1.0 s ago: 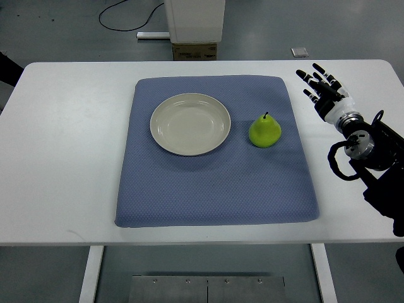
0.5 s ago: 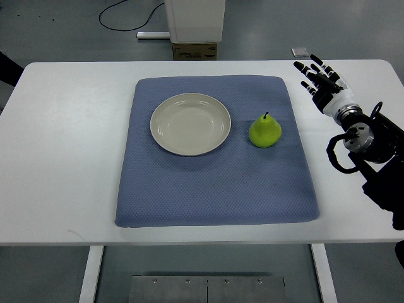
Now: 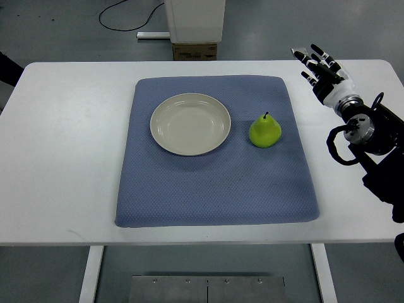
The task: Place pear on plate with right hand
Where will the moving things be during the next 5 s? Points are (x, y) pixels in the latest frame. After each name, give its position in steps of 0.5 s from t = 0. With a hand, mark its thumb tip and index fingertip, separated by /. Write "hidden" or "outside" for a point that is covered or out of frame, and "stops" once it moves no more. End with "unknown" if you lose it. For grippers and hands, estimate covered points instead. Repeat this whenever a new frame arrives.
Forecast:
green pear: (265, 132) (265, 132) (265, 132) (265, 132) (265, 132) (265, 132) (265, 132) (265, 132) (264, 132) (259, 131) (247, 115)
black and white robot hand: (302, 73)/(295, 53) (311, 67)/(304, 47) (311, 68)/(310, 49) (293, 75)/(305, 44) (264, 112)/(268, 72) (258, 126)/(260, 86) (256, 133)/(257, 94) (253, 143)/(254, 104) (251, 148)/(253, 109) (246, 148)/(249, 112) (235, 129)/(237, 96)

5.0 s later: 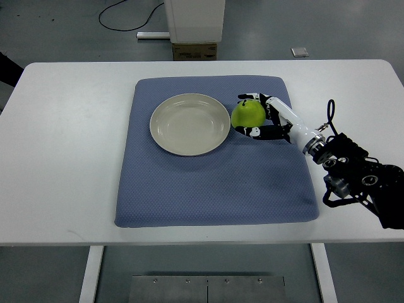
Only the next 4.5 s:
green pear: (248, 116) (194, 104) (191, 103) (192, 109) (192, 118) (195, 123) (198, 123) stops
black and white robot hand: (236, 129)/(239, 97) (181, 119)/(182, 82) (178, 118)/(179, 81) (180, 125)/(181, 88) (180, 133)/(179, 95) (185, 131)/(186, 91) (194, 115)/(199, 75) (203, 100)/(212, 59) (240, 81)/(257, 52) (263, 68)/(283, 48)

